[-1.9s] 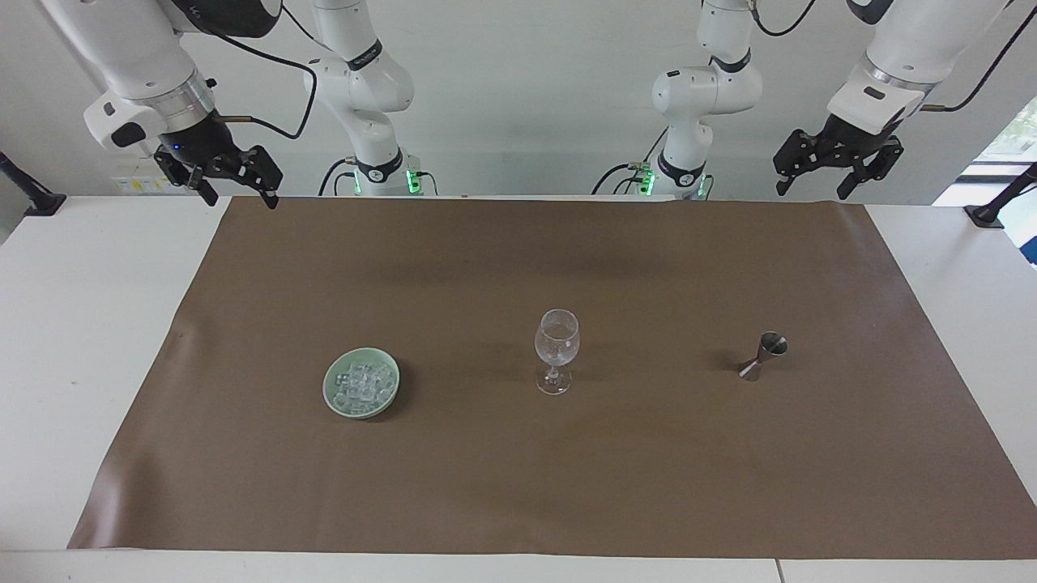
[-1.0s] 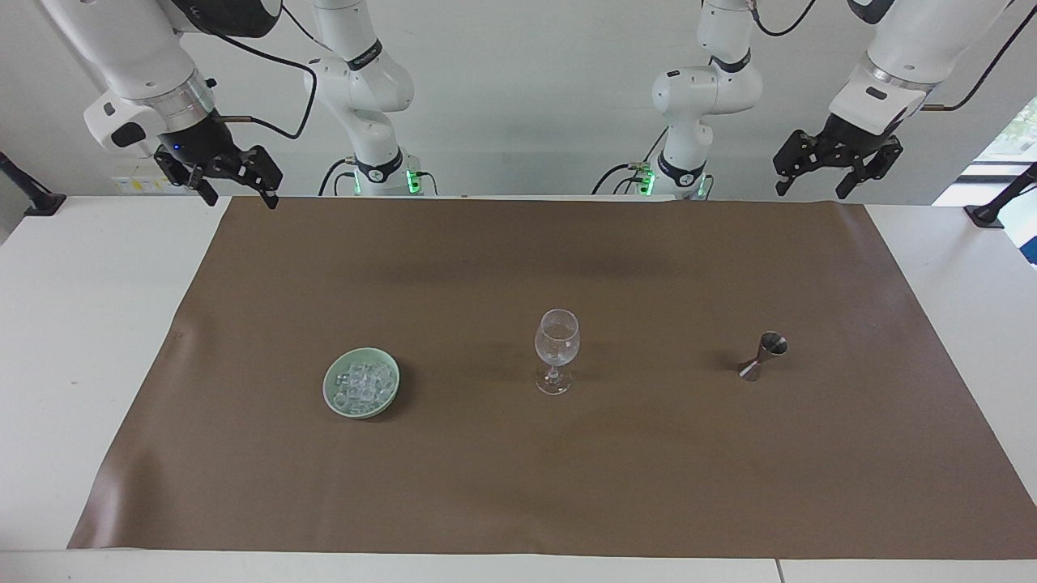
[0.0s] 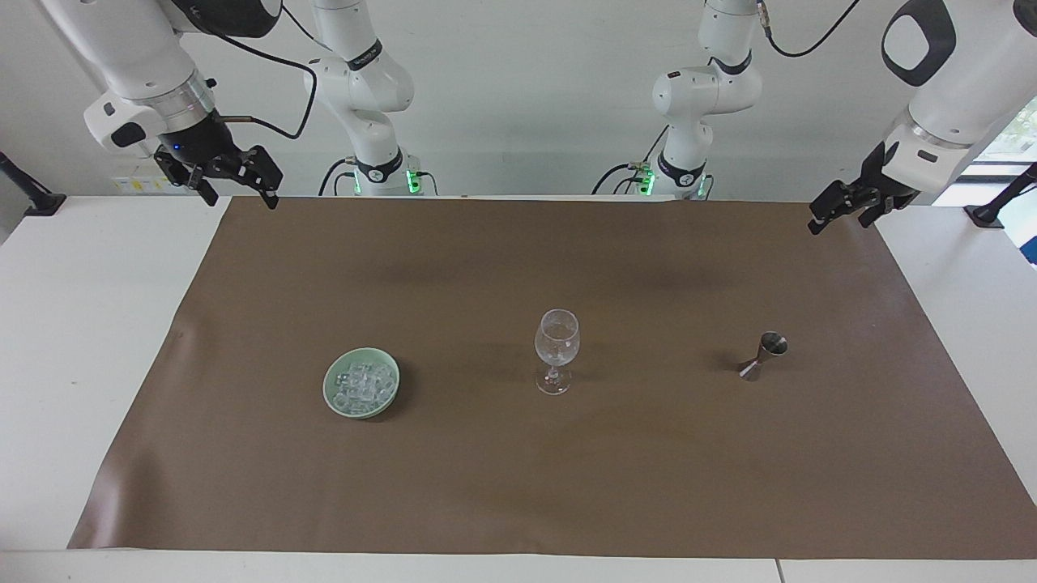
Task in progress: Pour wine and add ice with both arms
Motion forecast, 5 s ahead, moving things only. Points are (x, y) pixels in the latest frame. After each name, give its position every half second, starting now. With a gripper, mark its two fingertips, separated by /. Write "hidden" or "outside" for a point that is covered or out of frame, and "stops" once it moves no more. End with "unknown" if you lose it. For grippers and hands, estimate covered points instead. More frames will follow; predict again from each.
robot's left gripper: (818, 233)/(864, 225) (836, 258)/(866, 241) (837, 290)/(840, 259) (843, 322)/(830, 285) (839, 337)/(817, 298) (825, 357)/(800, 317) (788, 365)/(764, 326) (776, 372)/(752, 334) (769, 376)/(745, 338) stops

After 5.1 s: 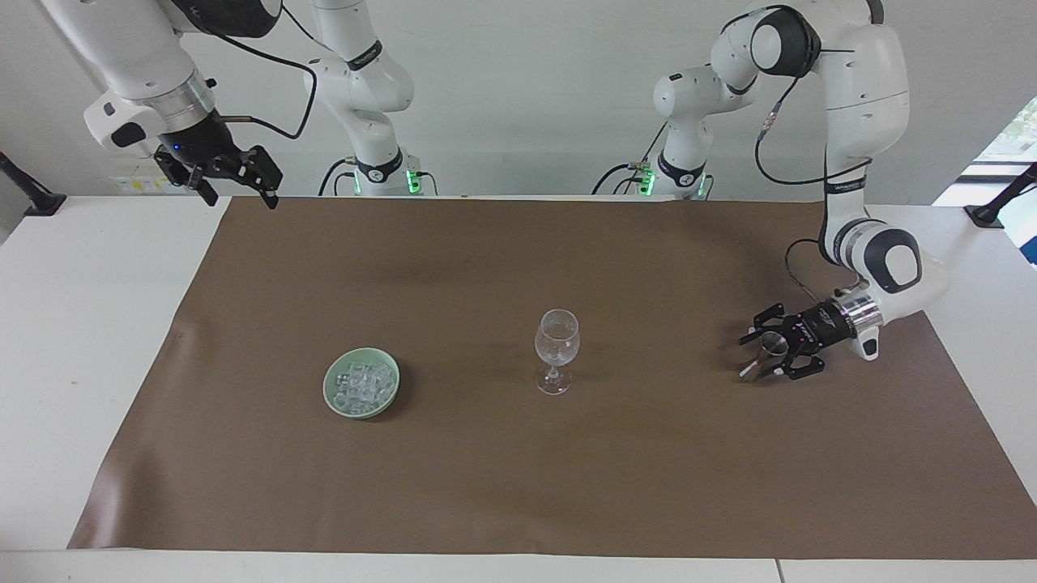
steel jigger: (763, 356) (763, 356) (763, 356) (763, 356) (762, 354) (762, 353) (762, 353) (767, 354) (752, 345) (732, 334) (701, 330)
robot's left gripper: (762, 375)/(742, 345) (761, 375)/(743, 347) (760, 373)/(745, 351) (759, 372)/(747, 353) (757, 369)/(749, 356) (756, 367)/(750, 358) (755, 367)/(749, 358) (762, 368)/(755, 359) (748, 362)/(741, 352) (725, 350)/(718, 340) (693, 351)/(686, 340)

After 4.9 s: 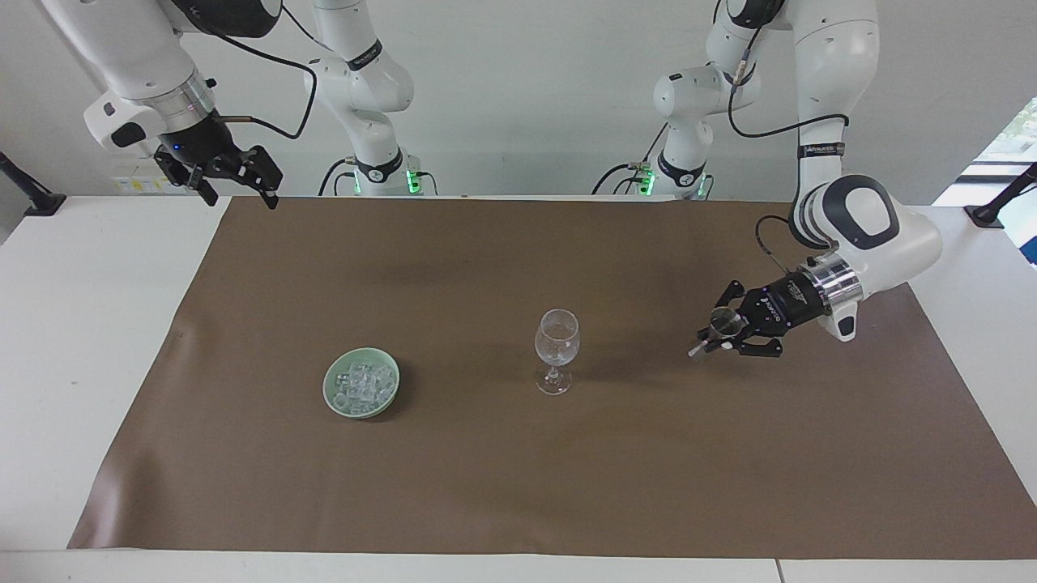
steel jigger: (715, 332) (666, 326) (635, 322) (616, 320) (606, 319) (603, 321) (598, 321) stops
robot's left gripper: (708, 350)/(701, 338) (658, 345)/(651, 334) (629, 340)/(622, 330) (616, 340)/(609, 330) (605, 340)/(598, 330) (605, 340)/(599, 330) (596, 338)/(591, 330) (599, 341)/(594, 333) stops

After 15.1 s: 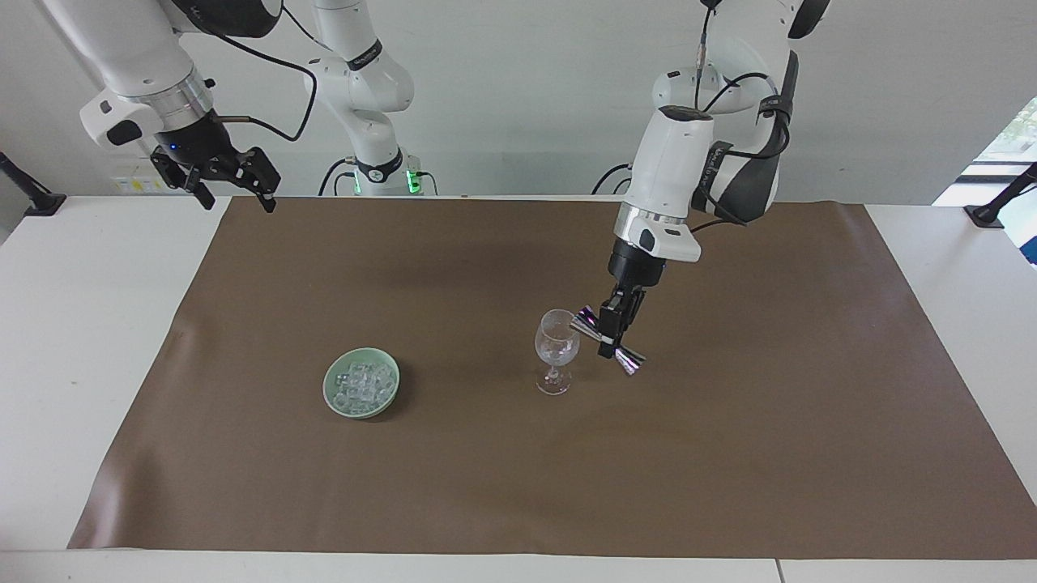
steel jigger: (608, 340) (609, 338) (609, 334) (633, 330) (674, 325) (722, 319) (738, 327) (757, 338) (768, 346) stops
robot's left gripper: (607, 356)/(611, 351) (606, 353)/(608, 348) (606, 351)/(606, 344) (628, 349)/(626, 340) (663, 342)/(660, 331) (716, 338)/(711, 327) (733, 345)/(727, 334) (749, 355)/(742, 345) (767, 364)/(760, 354) stops
robot's right gripper: (212, 205)/(269, 208) (211, 208)/(268, 212) (261, 255)/(317, 258) (287, 315)/(337, 318) (323, 362)/(372, 362) (328, 376)/(375, 375) (334, 378)/(370, 377) (337, 379)/(372, 379) (343, 383)/(370, 383) (351, 383)/(371, 383) (354, 383)/(366, 383)

